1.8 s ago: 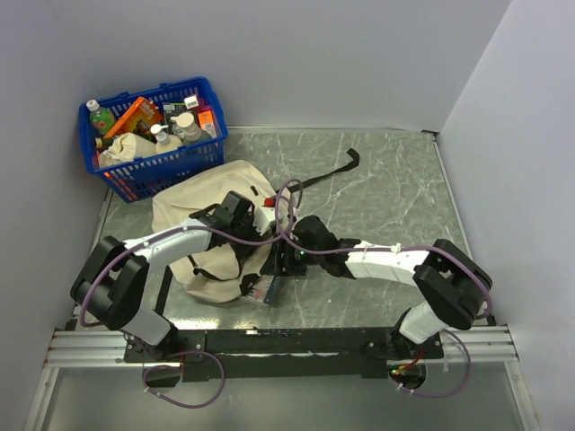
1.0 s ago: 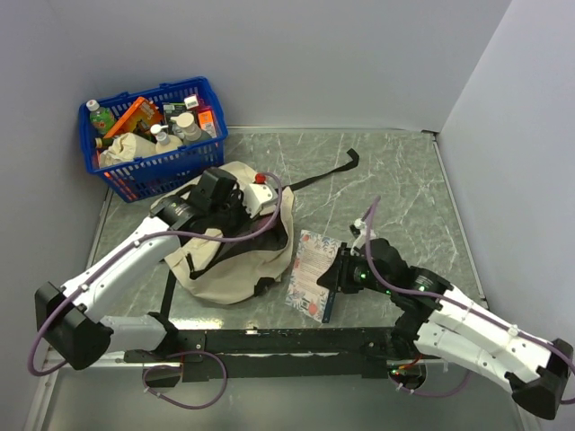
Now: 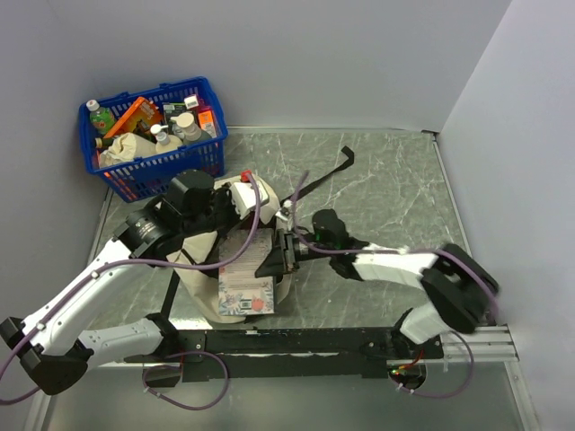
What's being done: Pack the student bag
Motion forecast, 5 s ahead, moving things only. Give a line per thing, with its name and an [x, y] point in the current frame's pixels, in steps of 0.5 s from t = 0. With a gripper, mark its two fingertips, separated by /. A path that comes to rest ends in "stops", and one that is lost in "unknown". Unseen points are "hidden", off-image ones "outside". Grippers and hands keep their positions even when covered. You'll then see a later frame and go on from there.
beige backpack: [231, 250] [233, 239] [245, 230] [252, 226] [248, 237] [248, 232] [240, 245] [239, 247] [241, 217] [227, 203] [211, 208]
white floral book: [246, 272] [235, 258] [243, 250] [245, 246] [265, 243] [255, 236] [246, 238] [251, 230] [248, 205] [226, 199] [203, 200]
pink pencil case: hidden hidden hidden hidden hidden [274, 236] [264, 242] [271, 236] [274, 210] [255, 210] [234, 211]
robot's left gripper: [251, 214]/[251, 214] [252, 213]/[252, 213] [255, 215]/[255, 215] [259, 216]/[259, 216] [259, 219]/[259, 219] [260, 219]/[260, 219] [258, 220]/[258, 220] [245, 199]/[245, 199] [238, 149]/[238, 149] [207, 143]/[207, 143] [177, 151]/[177, 151]
robot's right gripper: [255, 273]/[257, 274] [235, 251]/[237, 252] [241, 233]/[243, 235] [254, 227]/[257, 230] [268, 239]/[271, 242] [258, 212]/[263, 216] [240, 221]/[257, 233] [284, 242]/[294, 244] [281, 298]/[295, 283] [216, 288]/[228, 265] [205, 283]/[211, 265]

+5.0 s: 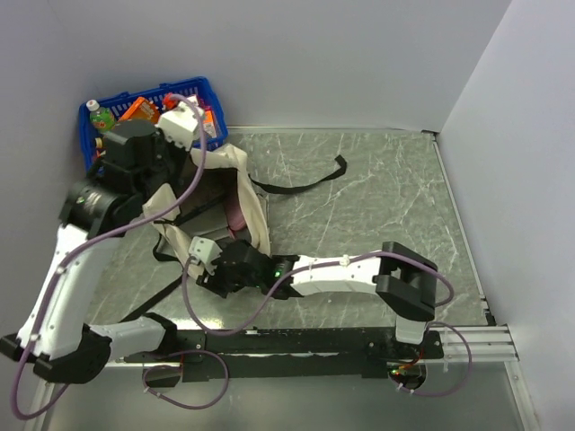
beige backpack: [212, 207] [200, 212] [188, 222] [175, 240] [161, 253] [148, 262] [139, 261] [174, 256] [196, 255] [205, 255] [206, 255]
white floral book: [205, 199] [184, 205] [176, 226] [177, 237] hidden hidden hidden hidden hidden hidden hidden
blue Jane Eyre book: hidden [226, 252] [226, 252] [226, 252] [229, 252] [232, 252] [231, 252] [269, 267] [287, 274] stops
pink pencil case: [235, 211] [219, 208] [213, 209] [186, 215] [167, 221] [156, 226] [170, 230] [200, 224] [217, 224] hidden hidden
robot's left gripper: [180, 151]/[180, 151] [146, 169]/[146, 169] [155, 202]/[155, 202] [149, 202]/[149, 202] [119, 195]/[119, 195] [136, 206]/[136, 206] [148, 206]/[148, 206] [185, 200]/[185, 200] [208, 194]/[208, 194] [244, 207]/[244, 207] [263, 227]/[263, 227]
robot's right gripper: [204, 283]/[211, 264] [213, 267]/[220, 252] [236, 262]/[244, 252] [246, 263]/[254, 254] [207, 237]/[217, 226] [199, 244]/[211, 233] [192, 245]/[204, 235] [231, 258]/[242, 251] [263, 254]/[286, 241] [309, 282]/[332, 286] [297, 264]/[315, 272]

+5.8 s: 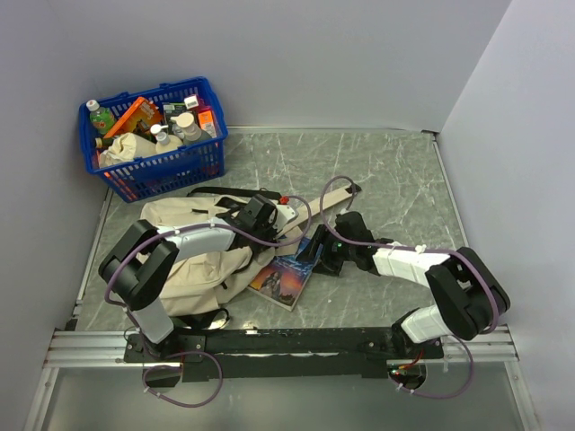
beige backpack: [205, 254] [205, 254] [205, 254] [209, 254] [217, 256] [221, 261] [222, 267] [223, 268] [225, 264] [230, 258] [231, 255]
blue Jane Eyre book: [286, 271] [285, 271] [285, 270] [293, 272] [312, 271] [321, 258] [284, 267] [264, 275] [255, 267] [250, 254] [247, 249]
pink pencil case: hidden hidden hidden hidden hidden [252, 243] [257, 253] hidden hidden hidden hidden
robot's left gripper: [263, 242]/[263, 242] [264, 242]/[264, 242] [265, 242]/[265, 242] [266, 240]/[266, 240] [265, 213]/[265, 213] [250, 216]/[250, 216] [251, 224]/[251, 224] [255, 232]/[255, 232] [257, 230]/[257, 230] [259, 231]/[259, 231] [263, 227]/[263, 227]
robot's right gripper: [296, 258]/[311, 269] [289, 249]/[304, 261] [285, 251]/[299, 260] [298, 263]/[301, 264] [330, 266]/[333, 267] [337, 249]/[340, 249] [301, 262]/[303, 262] [267, 262]/[268, 263] [255, 246]/[256, 247] [254, 224]/[254, 226] [226, 230]/[227, 231]

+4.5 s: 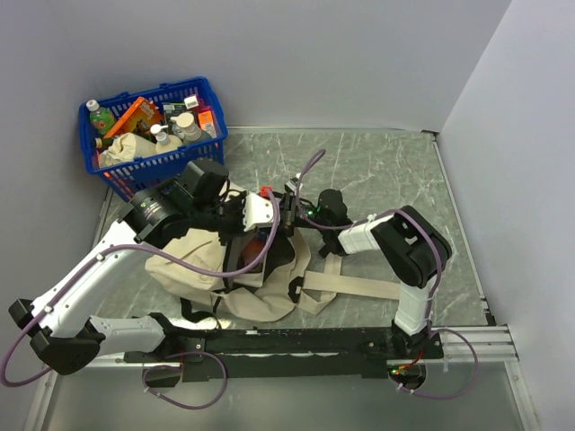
beige backpack: [230, 259] [231, 255] [234, 265] [235, 265] [239, 262] [241, 262] [241, 262] [241, 262] [241, 261] [244, 249] [246, 239]
robot's left gripper: [259, 231]/[259, 231] [263, 227]/[263, 227] [272, 223]/[274, 232] [263, 202]/[273, 237] [228, 242]/[233, 274] [221, 250]/[224, 282] [219, 251]/[222, 285] [219, 252]/[222, 285] [220, 249]/[224, 282] [222, 248]/[225, 281] [239, 258]/[238, 285]
robot's right gripper: [254, 224]/[254, 226] [226, 230]/[227, 231] [259, 240]/[274, 248] [314, 263]/[332, 267] [278, 287]/[300, 275] [248, 317]/[261, 298] [237, 317]/[248, 300] [235, 313]/[242, 302] [240, 309]/[240, 309] [259, 264]/[259, 264] [262, 265]/[262, 265]

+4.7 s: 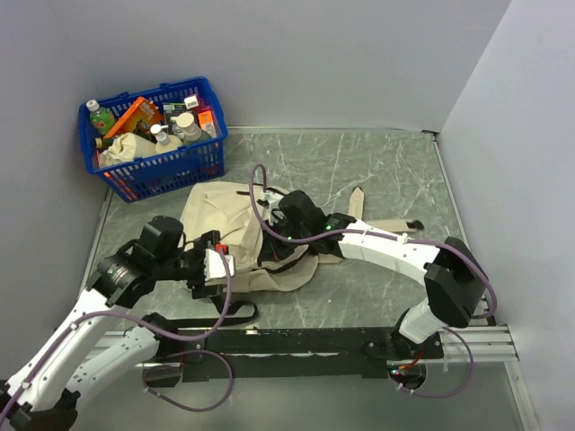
beige backpack: [245, 239] [247, 239] [247, 238] [248, 237] [249, 237] [250, 237] [253, 237] [260, 239] [268, 240] stops
robot's left gripper: [226, 252]/[228, 284] [245, 266]/[242, 292] [251, 268]/[250, 274] [251, 268]/[251, 268] [251, 260]/[251, 260] [248, 264]/[248, 264] [244, 265]/[244, 265] [245, 254]/[243, 279] [272, 261]/[271, 283] [283, 277]/[283, 277] [278, 278]/[278, 278]
robot's right gripper: [259, 258]/[259, 258] [263, 268]/[263, 268] [268, 277]/[268, 277] [282, 271]/[282, 271] [293, 267]/[293, 267] [308, 251]/[308, 251] [325, 239]/[325, 239] [322, 248]/[322, 248] [309, 275]/[309, 275] [327, 262]/[327, 262] [333, 254]/[333, 254]

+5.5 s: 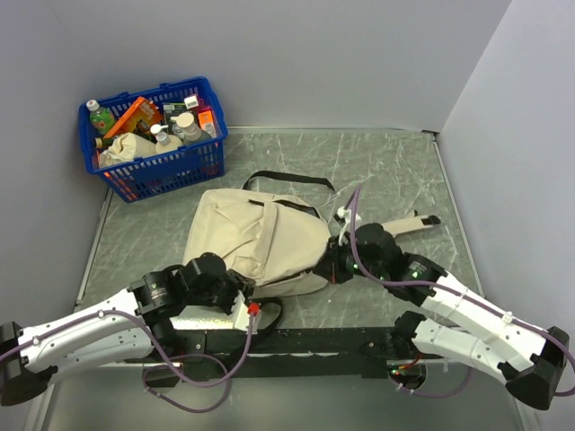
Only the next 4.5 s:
beige backpack: [256, 243] [257, 246] [258, 246] [253, 248] [247, 253] [244, 256] stops
robot's left gripper: [255, 282]/[251, 292] [291, 274]/[287, 291] [290, 285]/[290, 285] [288, 284]/[288, 284] [250, 306]/[250, 306] [245, 301]/[245, 301] [239, 294]/[239, 294] [241, 273]/[234, 303] [283, 252]/[284, 277] [301, 263]/[299, 295]
robot's right gripper: [314, 269]/[314, 269] [313, 278]/[313, 278] [321, 273]/[321, 273] [318, 263]/[320, 263] [317, 266]/[332, 260] [300, 313]/[306, 298] [273, 301]/[284, 282] [266, 269]/[284, 250] [295, 269]/[314, 253] [324, 266]/[347, 256]

